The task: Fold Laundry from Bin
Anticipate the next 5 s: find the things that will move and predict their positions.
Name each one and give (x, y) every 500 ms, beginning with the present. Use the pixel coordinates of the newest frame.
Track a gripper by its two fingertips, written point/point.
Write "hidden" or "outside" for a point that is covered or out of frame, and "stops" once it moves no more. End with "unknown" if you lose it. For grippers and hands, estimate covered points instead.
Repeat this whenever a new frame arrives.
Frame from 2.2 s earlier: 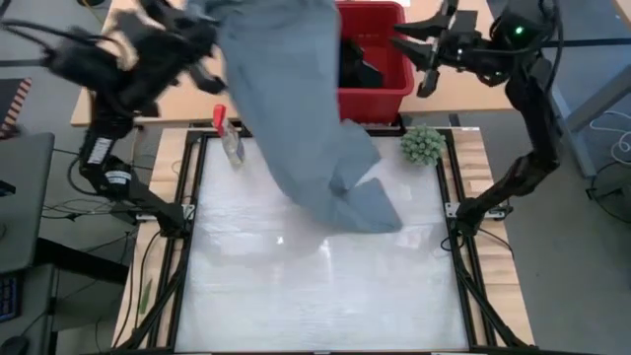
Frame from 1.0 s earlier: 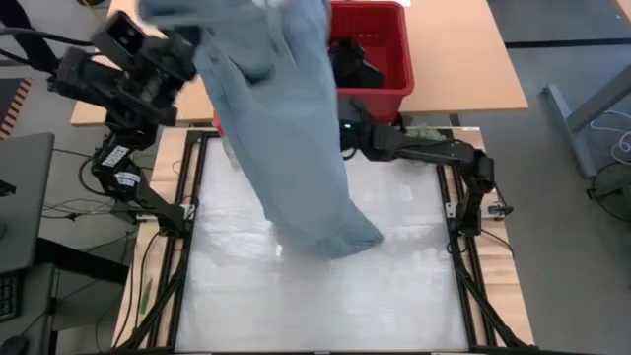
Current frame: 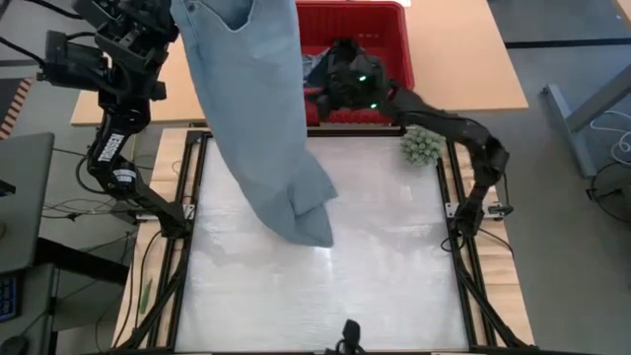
light blue jeans: (258, 110) (263, 110) (276, 113) (322, 126) (344, 142) (356, 162) (369, 171) (378, 174) (374, 168) stops
robot's left gripper: outside outside outside outside (263, 16)/(263, 16) (268, 61)/(269, 62) (299, 98)/(300, 99) (301, 105)/(305, 109) (272, 99)/(283, 108) (264, 90)/(275, 87) (262, 106)/(270, 100)
robot's right gripper: (305, 92)/(305, 92) (276, 108)/(276, 108) (253, 178)/(253, 178) (315, 148)/(315, 148) (335, 165)/(335, 164) (346, 156)/(346, 156) (364, 148)/(364, 148) (373, 134)/(373, 134) (366, 124)/(366, 124) (365, 132)/(365, 132) (366, 131)/(366, 131)

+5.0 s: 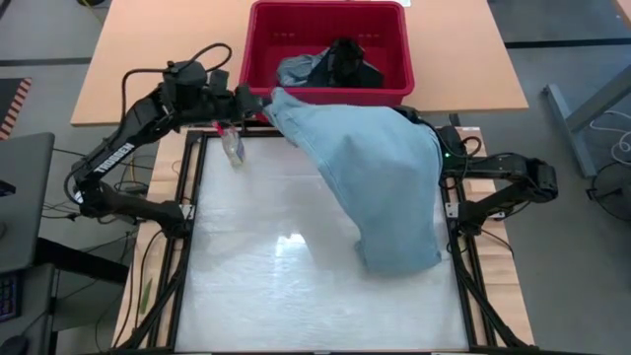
light blue jeans: (374, 168) (374, 166) (374, 164) (375, 163) (375, 161) (370, 158) (347, 152) (312, 153) (289, 157) (289, 150) (276, 156)
robot's left gripper: (262, 106)/(270, 100) (260, 130)/(261, 139) (303, 182)/(297, 200) (329, 171)/(329, 190) (334, 155)/(332, 170) (342, 151)/(341, 157) (315, 122)/(315, 122) (284, 98)/(284, 98) (276, 98)/(276, 98) (274, 102)/(274, 102) (258, 98)/(258, 98)
robot's right gripper: (366, 131)/(366, 131) (361, 116)/(361, 116) (356, 107)/(355, 107) (354, 110)/(354, 110) (352, 112)/(351, 111) (354, 112)/(354, 111) (358, 119)/(354, 115) (369, 137)/(364, 116) (374, 145)/(376, 125) (352, 125)/(348, 121) (351, 119)/(346, 117)

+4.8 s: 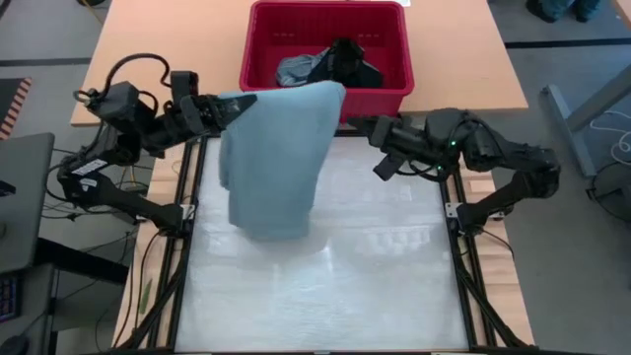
light blue jeans: (276, 154) (276, 159) (276, 162) (279, 166) (276, 167) (281, 164) (309, 161) (328, 158) (328, 153) (323, 132) (316, 114)
robot's left gripper: (256, 96)/(256, 96) (258, 100)/(258, 100) (260, 105)/(260, 105) (262, 110)/(262, 110) (261, 110)/(261, 110) (258, 109)/(258, 109) (259, 109)/(258, 113) (286, 132)/(287, 143) (285, 129)/(285, 130) (277, 78)/(277, 78) (278, 44)/(278, 44)
robot's right gripper: (355, 121)/(349, 118) (365, 92)/(375, 75) (363, 128)/(360, 120) (348, 131)/(343, 124) (334, 142)/(332, 135) (336, 123)/(334, 119) (357, 108)/(356, 108) (359, 109)/(358, 108) (373, 98)/(372, 97) (368, 69)/(367, 68) (360, 59)/(359, 57)

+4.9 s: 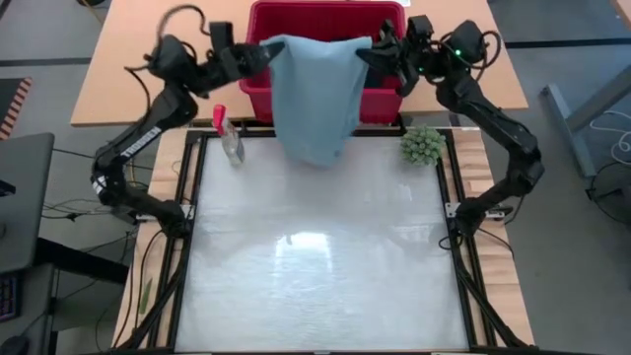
light blue jeans: (318, 96) (304, 189) (298, 234) (298, 247) (296, 256) (291, 263) (290, 260) (290, 248) (284, 250) (280, 253) (277, 253)
robot's left gripper: (281, 41)/(281, 41) (291, 171)/(291, 171) (277, 242)/(277, 242) (273, 286)/(273, 286) (272, 288)/(272, 288) (251, 305)/(251, 305) (240, 308)/(240, 308) (226, 287)/(226, 287) (221, 289)/(226, 292) (221, 287)/(230, 293) (209, 271)/(220, 276)
robot's right gripper: (358, 52)/(358, 51) (338, 184)/(337, 182) (347, 251)/(343, 244) (378, 263)/(373, 248) (326, 228)/(324, 213) (287, 229)/(286, 215) (303, 211)/(306, 197) (322, 189)/(328, 179) (331, 196)/(338, 185) (324, 204)/(330, 192) (327, 216)/(333, 205)

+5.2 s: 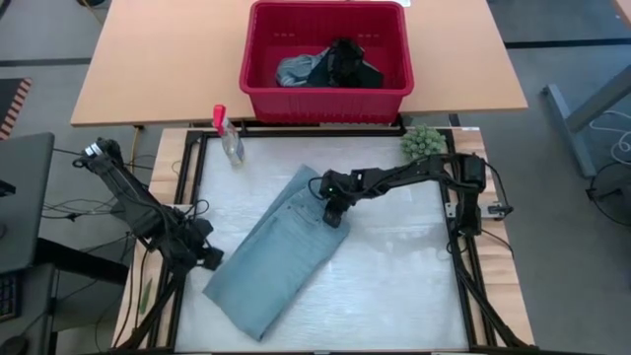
light blue jeans: (276, 253) (280, 245) (282, 242) (281, 243) (280, 243) (280, 240) (284, 228) (289, 228) stops
robot's left gripper: (210, 258)/(221, 262) (214, 246)/(224, 251) (216, 242)/(225, 248) (215, 244)/(225, 249) (215, 245)/(225, 249) (214, 244)/(224, 249) (218, 240)/(228, 245) (221, 238)/(230, 243) (253, 231)/(261, 241) (266, 224)/(275, 235) (255, 211)/(262, 225)
robot's right gripper: (328, 210)/(331, 205) (322, 190)/(323, 188) (326, 193)/(330, 187) (330, 210)/(338, 194) (334, 206)/(337, 201) (317, 178)/(317, 177) (323, 160)/(324, 159) (336, 161)/(342, 150) (313, 189)/(316, 183) (325, 179)/(325, 178) (313, 202)/(313, 201)

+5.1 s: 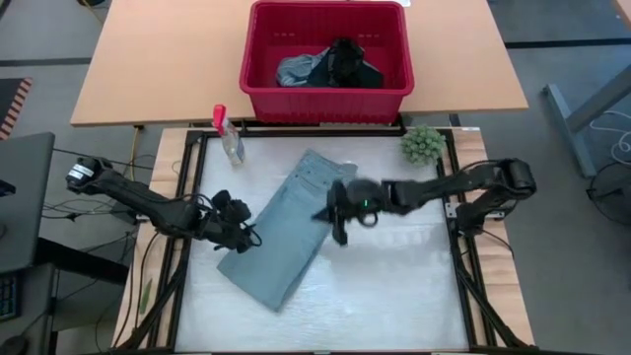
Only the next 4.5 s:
robot's left gripper: (249, 211)/(255, 224) (245, 239)/(243, 255) (248, 275)/(240, 289) (253, 279)/(246, 293) (247, 273)/(244, 281) (254, 286)/(254, 286) (248, 287)/(248, 287) (247, 288)/(247, 288) (251, 286)/(251, 286) (256, 286)/(255, 287)
robot's right gripper: (311, 218)/(311, 217) (303, 265)/(302, 263) (316, 266)/(316, 264) (340, 270)/(339, 268) (347, 250)/(347, 249) (306, 203)/(306, 203) (290, 237)/(290, 237) (292, 241)/(292, 241) (298, 249)/(299, 249) (284, 221)/(284, 221)

